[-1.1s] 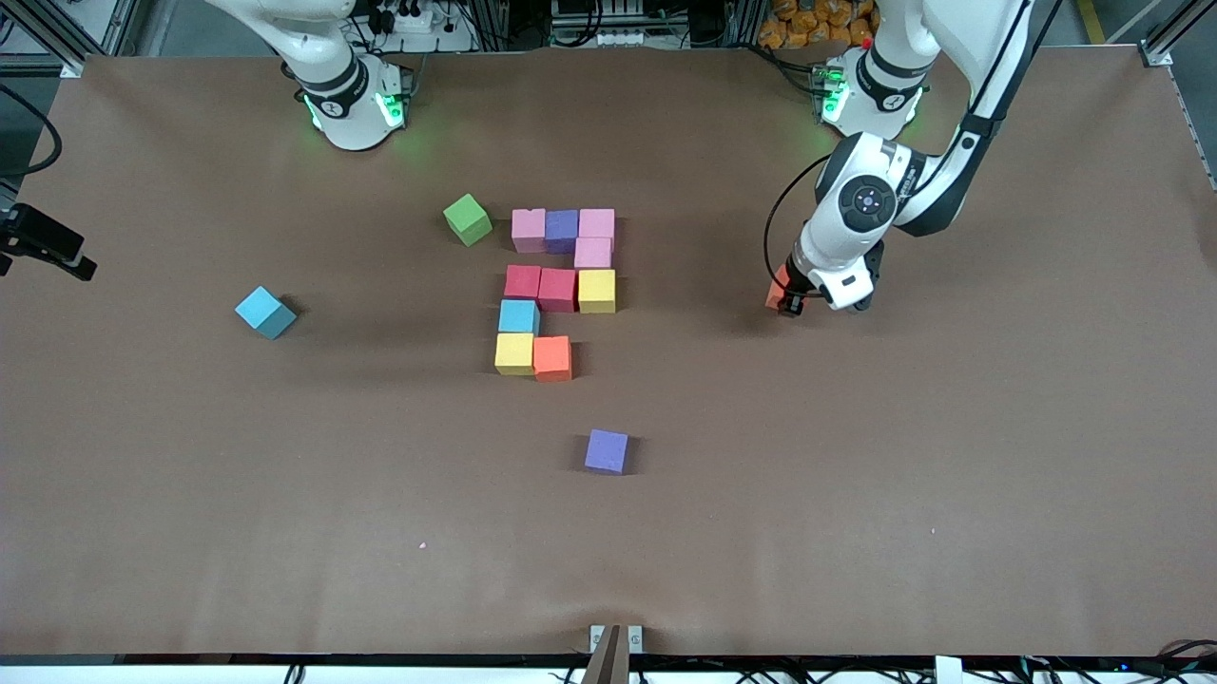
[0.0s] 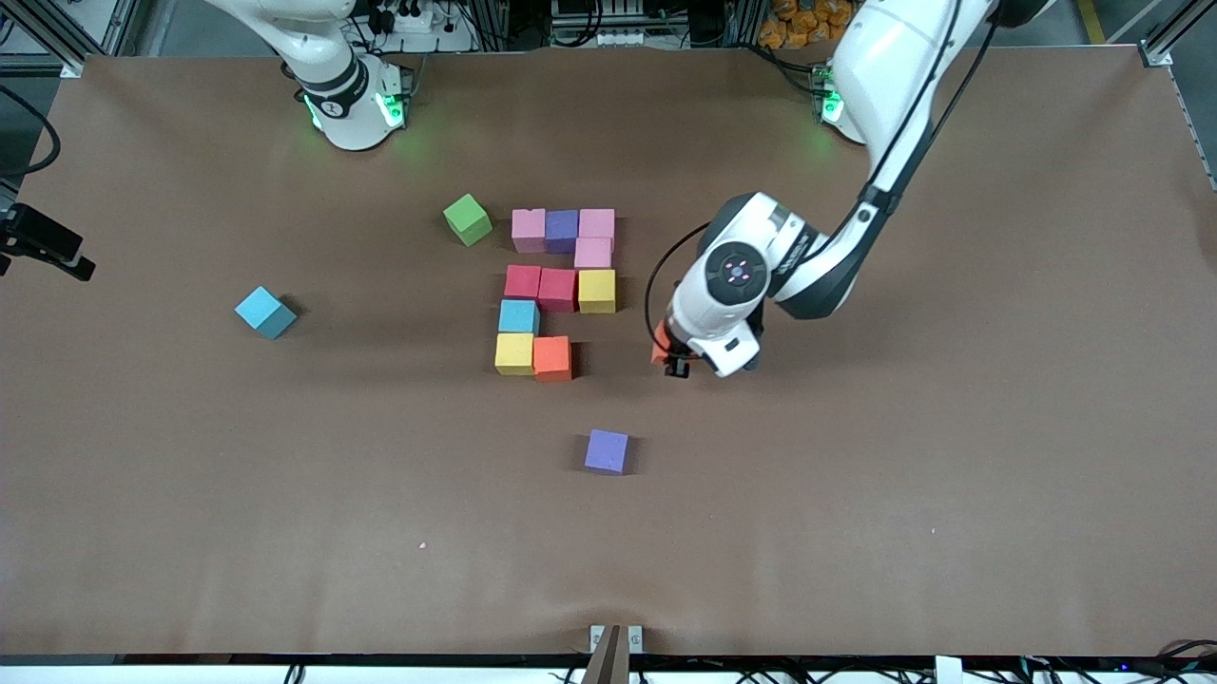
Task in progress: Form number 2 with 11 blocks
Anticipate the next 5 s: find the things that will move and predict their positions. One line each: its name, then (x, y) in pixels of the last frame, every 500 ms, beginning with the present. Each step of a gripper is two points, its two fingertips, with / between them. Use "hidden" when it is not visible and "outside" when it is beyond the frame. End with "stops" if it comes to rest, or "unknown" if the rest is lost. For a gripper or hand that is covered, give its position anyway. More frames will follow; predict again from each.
orange block: (671, 346) (648, 369) (618, 368) (598, 365) stops
robot's left gripper: (669, 364)/(672, 332) (647, 390)/(647, 359) (613, 384)/(614, 353) (595, 383)/(597, 354) (592, 383)/(594, 354) (588, 381)/(590, 352) (586, 380)/(588, 351) (585, 388)/(588, 343) (578, 385)/(581, 338) (638, 408)/(640, 354) (797, 461)/(798, 398)

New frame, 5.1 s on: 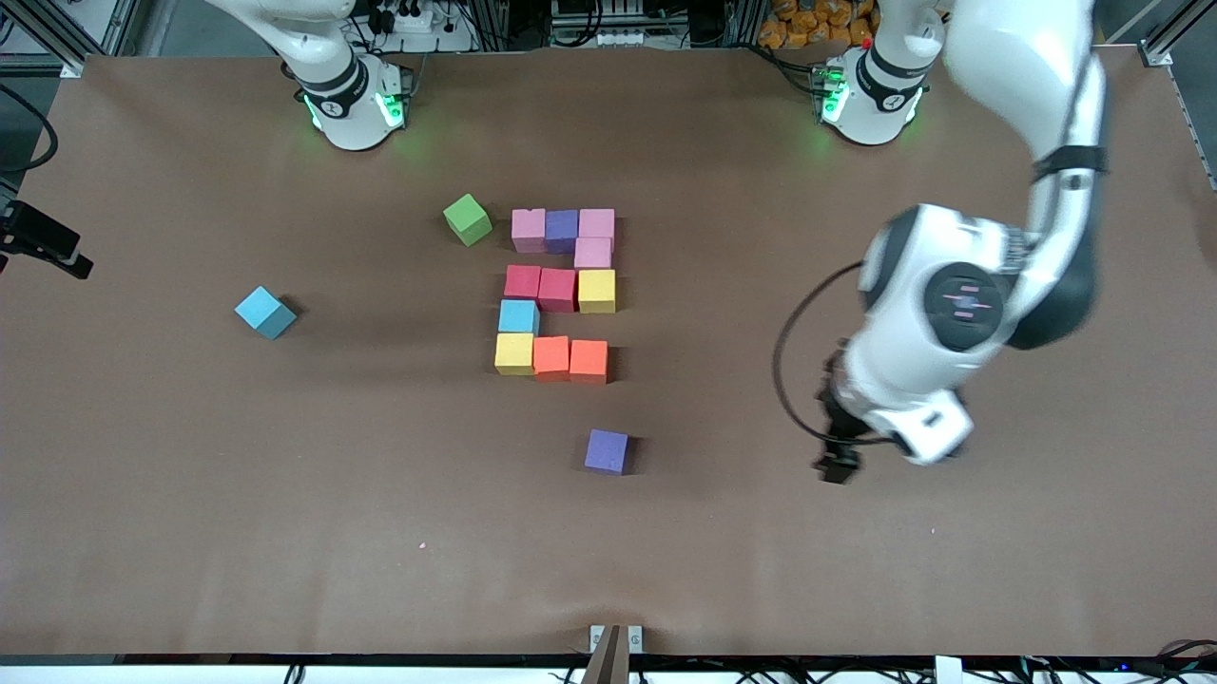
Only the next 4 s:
robot's left gripper: (821, 467)/(821, 403) (953, 452)/(961, 386) (951, 371)/(983, 314) (942, 287)/(997, 250) (964, 284)/(1032, 267) (982, 273)/(1058, 262) (982, 246)/(1066, 244) stops

